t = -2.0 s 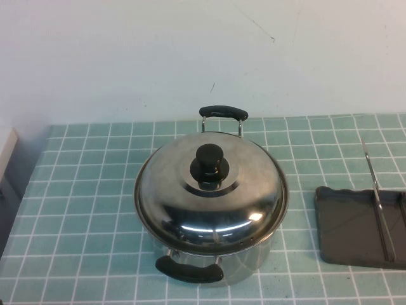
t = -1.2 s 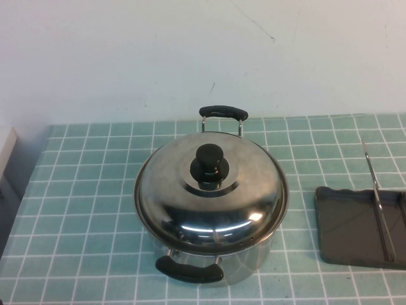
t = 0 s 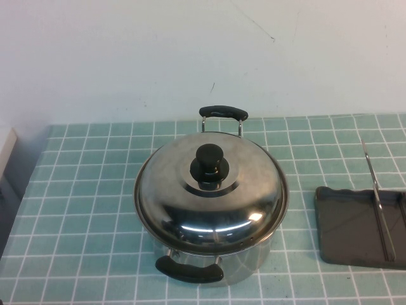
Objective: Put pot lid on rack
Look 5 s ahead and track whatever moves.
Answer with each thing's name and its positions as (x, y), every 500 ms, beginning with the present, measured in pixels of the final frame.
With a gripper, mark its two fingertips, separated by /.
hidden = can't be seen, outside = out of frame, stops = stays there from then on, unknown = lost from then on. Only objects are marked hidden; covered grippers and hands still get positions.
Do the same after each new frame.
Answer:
steel pot lid with black knob: (211, 191) (211, 191) (211, 191) (211, 191) (211, 191) (211, 191) (213, 187) (236, 157) (275, 203) (306, 199) (316, 196)
left gripper: outside outside outside outside (77, 111)/(100, 120) (192, 126)/(240, 149) (201, 132)/(239, 150) (192, 85)/(235, 93) (244, 130)/(277, 137) (270, 124)/(305, 135) (277, 115)/(313, 135)

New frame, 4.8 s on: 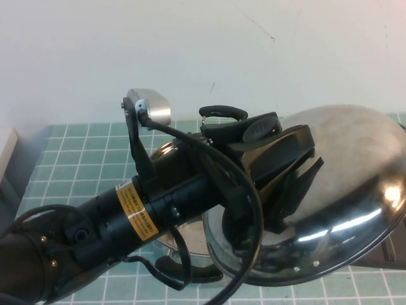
steel pot lid with black knob: (313, 196) (319, 196) (331, 173) (351, 157) (372, 140) (392, 124) (390, 143) (389, 159) (390, 160) (392, 172) (400, 186)
left gripper: (275, 116)/(311, 133) (280, 114)/(317, 137) (276, 108)/(303, 127) (253, 114)/(273, 130) (231, 120)/(243, 133) (208, 126)/(213, 137) (209, 132)/(213, 143) (206, 136)/(210, 146) (191, 133)/(196, 144) (193, 140)/(198, 150) (193, 142)/(198, 151)
right gripper: outside outside (350, 109)/(365, 105) (357, 103)/(370, 98) (363, 96)/(376, 92) (370, 89)/(382, 86) (362, 101)/(375, 97) (357, 113)/(370, 109) (361, 121)/(373, 118) (359, 123)/(373, 120) (382, 102)/(394, 98)

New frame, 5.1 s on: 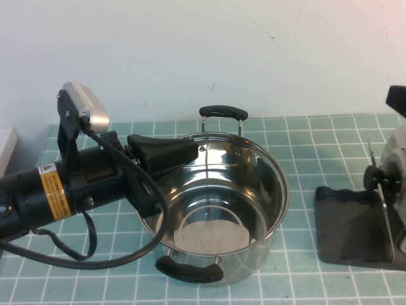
left gripper: (193, 142)/(198, 151) (143, 123)/(147, 131) outside outside outside outside outside outside outside outside outside

